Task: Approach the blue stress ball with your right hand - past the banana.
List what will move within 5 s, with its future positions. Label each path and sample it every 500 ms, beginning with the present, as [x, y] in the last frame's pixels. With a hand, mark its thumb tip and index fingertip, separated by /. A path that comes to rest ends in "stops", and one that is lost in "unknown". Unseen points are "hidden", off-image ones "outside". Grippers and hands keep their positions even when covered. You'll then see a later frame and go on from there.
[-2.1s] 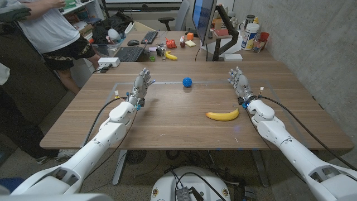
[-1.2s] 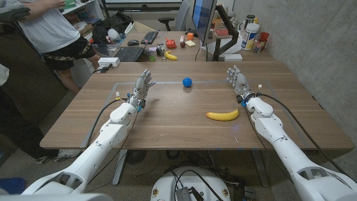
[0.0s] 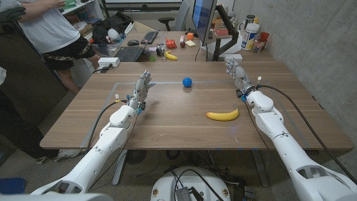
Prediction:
right robot hand: [226, 71]/[226, 64] [225, 67]/[224, 60] [224, 62]/[222, 56] [223, 59]/[221, 54] [221, 57]/[221, 50] [220, 56]/[221, 46] [220, 56]/[221, 44] [219, 56]/[219, 42] [218, 56]/[215, 40] [216, 54]/[212, 39] [213, 53]/[209, 38]

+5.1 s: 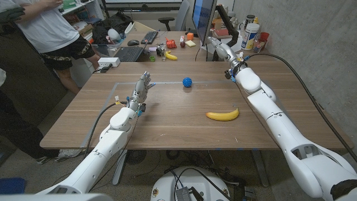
right robot hand: [213, 52]/[209, 38] [208, 51]/[205, 38] [204, 49]/[201, 38] [199, 46]/[199, 38] [196, 45]/[197, 39] [195, 46]/[197, 40] [193, 49]/[195, 42] [191, 51]/[193, 45] [189, 53]/[191, 47] [188, 56]/[190, 49] [188, 57]/[189, 50]

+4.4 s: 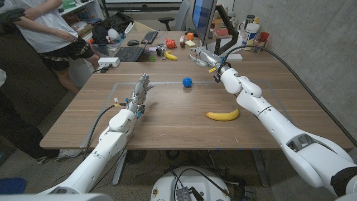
right robot hand: [188, 55]/[190, 49] [188, 57]/[189, 50] [187, 59]/[189, 52] [186, 61]/[188, 54] [185, 62]/[187, 56] [185, 64]/[187, 57] [184, 66]/[186, 59] [183, 67]/[185, 60] [182, 69]/[183, 62] [181, 70]/[182, 63] [180, 72]/[181, 64]

